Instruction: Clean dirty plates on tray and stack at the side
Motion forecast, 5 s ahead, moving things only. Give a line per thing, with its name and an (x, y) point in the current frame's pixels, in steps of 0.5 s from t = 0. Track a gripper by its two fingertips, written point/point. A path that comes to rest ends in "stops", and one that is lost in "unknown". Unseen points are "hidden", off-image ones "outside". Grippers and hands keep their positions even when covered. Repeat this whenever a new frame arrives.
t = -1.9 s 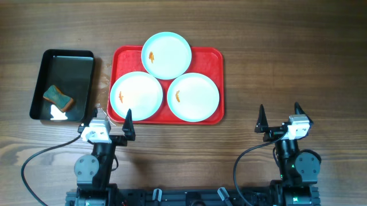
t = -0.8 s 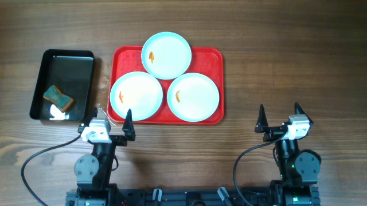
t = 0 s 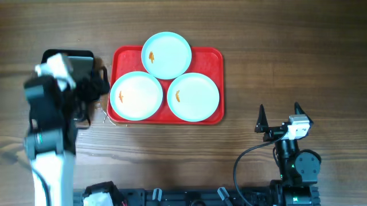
green and orange sponge: hidden hidden (60, 100) (60, 102) (62, 100) (61, 92) (56, 79) (61, 77) (73, 78) (77, 77) (73, 83)
robot's left gripper: (78, 79)/(106, 70) (46, 107)/(59, 86) (54, 100)/(57, 96) (54, 106)/(73, 89) (52, 107)/(72, 90) (60, 96)/(60, 96) (74, 80)/(74, 80) (60, 77)/(60, 77) (71, 77)/(71, 77) (75, 77)/(75, 77) (69, 74)/(69, 74)
robot's right gripper: (262, 105)/(294, 103) (262, 105)/(294, 103) (262, 105)/(294, 103) (262, 105)/(294, 103) (262, 105)/(294, 103) (262, 105)/(294, 103) (262, 105)/(294, 103) (262, 105)/(295, 103) (266, 105)/(264, 103) (248, 76)/(275, 66) (173, 89)/(194, 82)

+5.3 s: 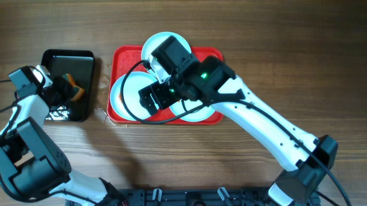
green and orange sponge: (71, 87) (67, 83) (63, 79) (62, 75) (65, 74) (69, 71) (77, 67) (89, 74) (103, 83) (118, 93) (120, 91)
light blue plate: (136, 96) (136, 96) (136, 96) (136, 96) (136, 97) (136, 96) (137, 94) (137, 93) (137, 92) (137, 92) (141, 87)
robot's left gripper: (69, 86)/(69, 86) (62, 78)/(62, 78) (61, 82)/(61, 82) (57, 69)/(57, 69) (60, 75)/(60, 75) (65, 73)/(65, 73) (72, 73)/(72, 73) (118, 74)/(118, 74) (143, 97)/(143, 97) (117, 91)/(117, 91) (141, 85)/(141, 85)
robot's right gripper: (142, 101)/(167, 87) (148, 94)/(167, 83) (144, 88)/(160, 80) (151, 93)/(163, 88) (156, 89)/(157, 89) (162, 87)/(162, 87) stops

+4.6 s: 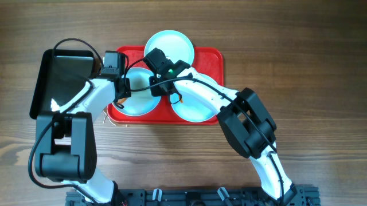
green and orange sponge: (120, 94) (120, 90) (120, 86) (119, 84) (118, 84) (118, 84) (89, 78) (63, 97) stops
light blue plate: (136, 92) (143, 85) (149, 79) (151, 64) (159, 67) (217, 63) (254, 61) (255, 66) stops
light blue plate: (169, 54) (169, 54) (169, 54) (169, 54) (169, 54) (169, 54) (169, 54) (169, 54) (169, 54) (154, 72) (144, 85)
robot's left gripper: (115, 91)/(115, 91) (140, 85)/(140, 85) (103, 75)/(103, 75) (113, 79)/(113, 79) (117, 80)/(117, 80) (117, 80)/(117, 80) (115, 73)/(115, 73) (55, 89)/(65, 82) (50, 83)/(73, 69) stops
robot's right gripper: (161, 88)/(161, 88) (162, 88)/(162, 88) (163, 90)/(163, 90) (183, 44)/(183, 44) (170, 43)/(170, 43) (245, 46)/(245, 46) (256, 55)/(278, 68) (173, 71)/(197, 68) (183, 39)/(201, 36) (178, 64)/(178, 64) (152, 79)/(163, 74)

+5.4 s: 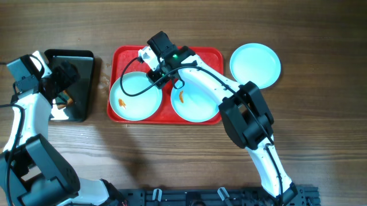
green and orange sponge: (62, 98) (62, 98) (62, 98) (62, 98) (57, 98) (56, 97) (57, 97) (62, 87) (68, 78) (67, 67) (61, 59)
robot's left gripper: (53, 83)/(75, 69) (54, 84)/(75, 70) (57, 84)/(74, 74) (56, 97)/(63, 93) (44, 95)/(61, 84) (43, 102)/(56, 92) (48, 97)/(55, 92) (52, 65)/(52, 65) (60, 60)/(60, 60) (65, 72)/(65, 72) (54, 50)/(54, 50)
robot's right gripper: (150, 81)/(156, 75) (155, 81)/(155, 81) (161, 88)/(161, 88) stops

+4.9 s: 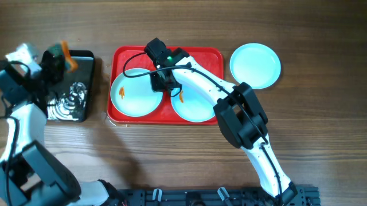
green and orange sponge: (63, 57) (52, 63) (42, 58) (38, 60) (49, 81) (37, 62) (63, 84) (61, 82) (56, 69) (56, 64) (73, 63)
robot's left gripper: (63, 59)/(63, 59) (62, 75)/(62, 75) (56, 78)/(56, 78) (51, 75)/(51, 75) (47, 85)/(47, 85) (52, 76)/(52, 76) (62, 86)/(62, 86) (52, 73)/(52, 72) (48, 58)/(48, 58) (53, 60)/(53, 60) (68, 57)/(68, 57)

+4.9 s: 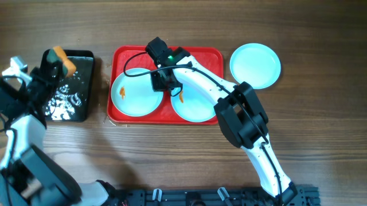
green and orange sponge: (61, 62) (118, 68) (132, 92) (139, 92) (114, 86) (124, 84) (120, 84) (119, 73) (122, 71) (124, 73) (125, 74)
light blue plate: (137, 92) (137, 92) (138, 92) (138, 92) (136, 92) (137, 92) (145, 83) (163, 63) (172, 39) (180, 47) (224, 42)
robot's left gripper: (62, 63)/(62, 63) (117, 68)/(117, 68) (132, 91)/(132, 91) (135, 93)/(136, 93) (108, 83)/(108, 83) (132, 88)/(132, 88) (99, 76)/(99, 76) (111, 66)/(111, 66) (121, 71)/(121, 71) (124, 72)/(124, 72) (125, 73)/(125, 73)
robot's right gripper: (162, 88)/(162, 88) (162, 88)/(162, 88) (162, 88)/(162, 88) (161, 88)/(162, 88) (161, 88)/(161, 88) (161, 88)/(161, 88) (161, 87)/(162, 87) (176, 64)/(176, 64) (189, 26)/(189, 26) (185, 19)/(185, 19) (234, 35)/(235, 35)

